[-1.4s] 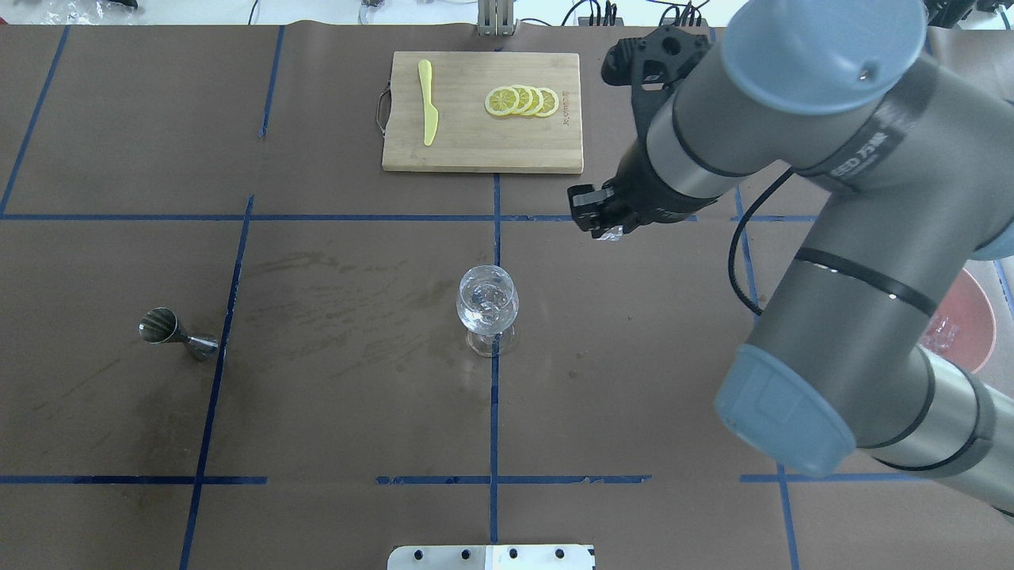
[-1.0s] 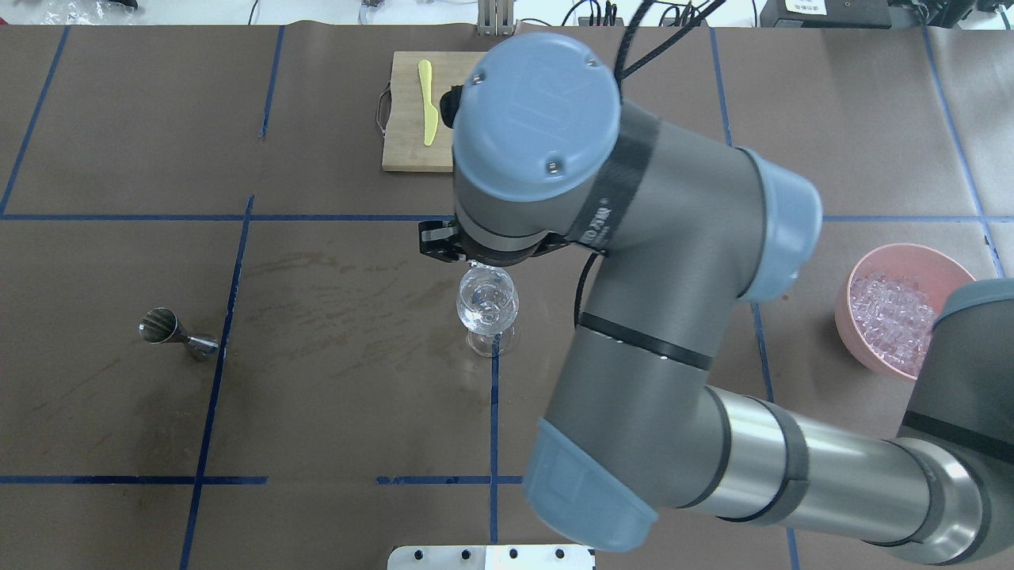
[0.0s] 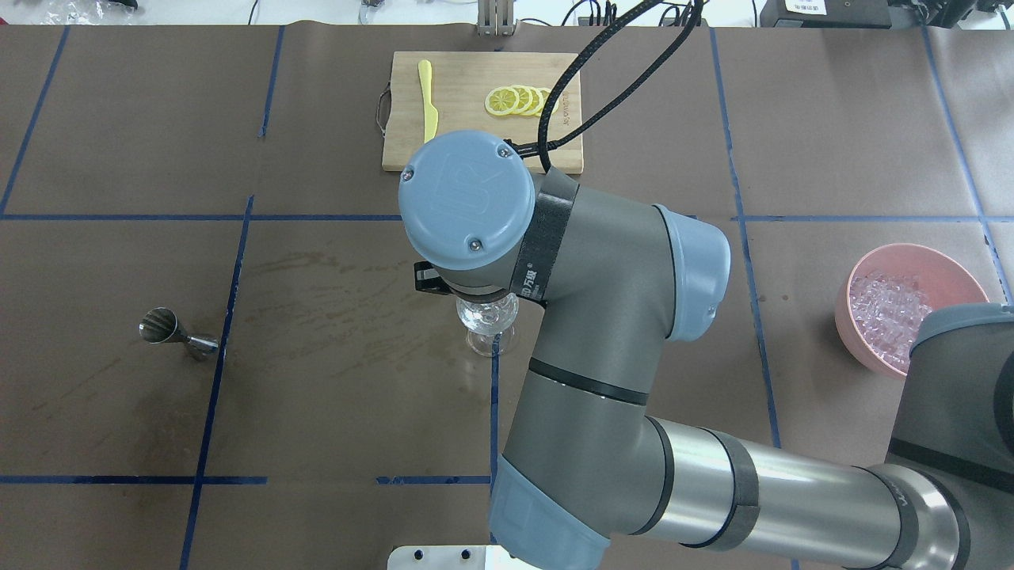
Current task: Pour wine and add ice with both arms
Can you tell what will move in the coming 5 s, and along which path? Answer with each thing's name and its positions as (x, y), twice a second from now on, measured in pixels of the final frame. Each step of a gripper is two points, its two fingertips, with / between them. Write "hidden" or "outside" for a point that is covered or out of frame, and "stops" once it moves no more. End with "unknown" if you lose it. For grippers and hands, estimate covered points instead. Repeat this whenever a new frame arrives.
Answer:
robot's right gripper: (473, 288)/(498, 285) (444, 290)/(514, 283) (521, 244)/(597, 232) (704, 177)/(773, 152) (903, 166)/(967, 134) outside outside outside outside stops

